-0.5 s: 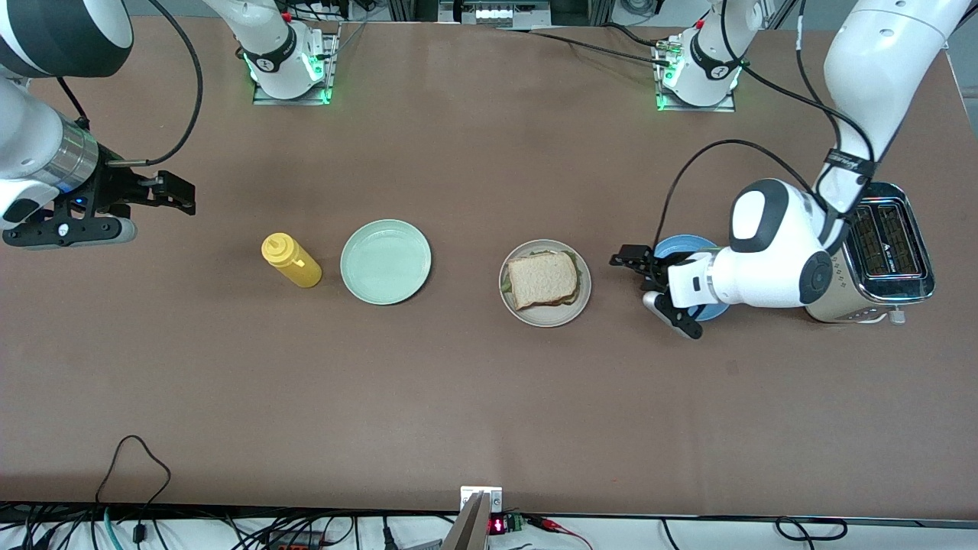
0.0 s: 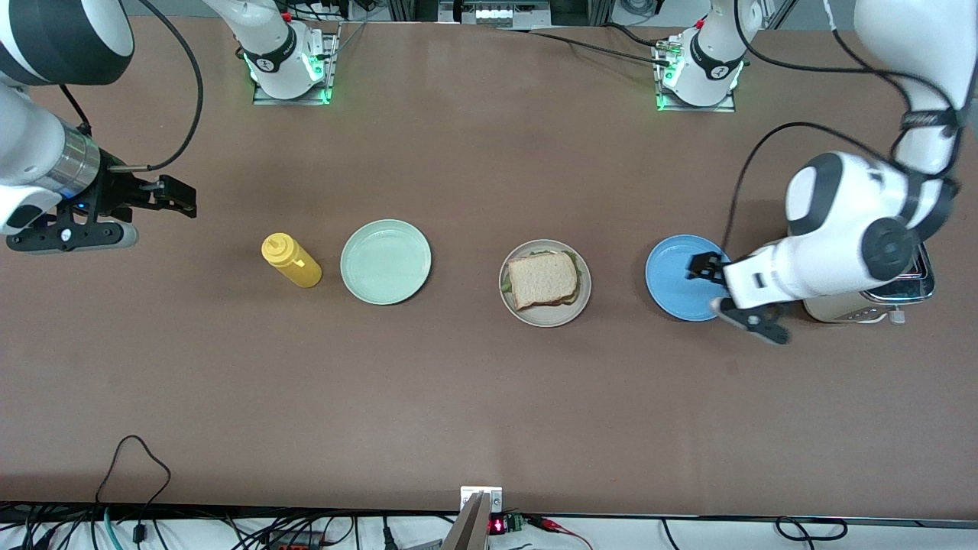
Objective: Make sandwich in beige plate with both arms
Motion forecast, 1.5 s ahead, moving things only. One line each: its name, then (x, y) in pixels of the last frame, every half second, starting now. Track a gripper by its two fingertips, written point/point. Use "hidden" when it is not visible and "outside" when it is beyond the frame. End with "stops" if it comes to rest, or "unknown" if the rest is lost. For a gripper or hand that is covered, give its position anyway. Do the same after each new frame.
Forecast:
robot's left gripper: (690, 275)/(731, 297) (807, 259)/(864, 265) (850, 204)/(912, 203) (832, 199)/(891, 199)

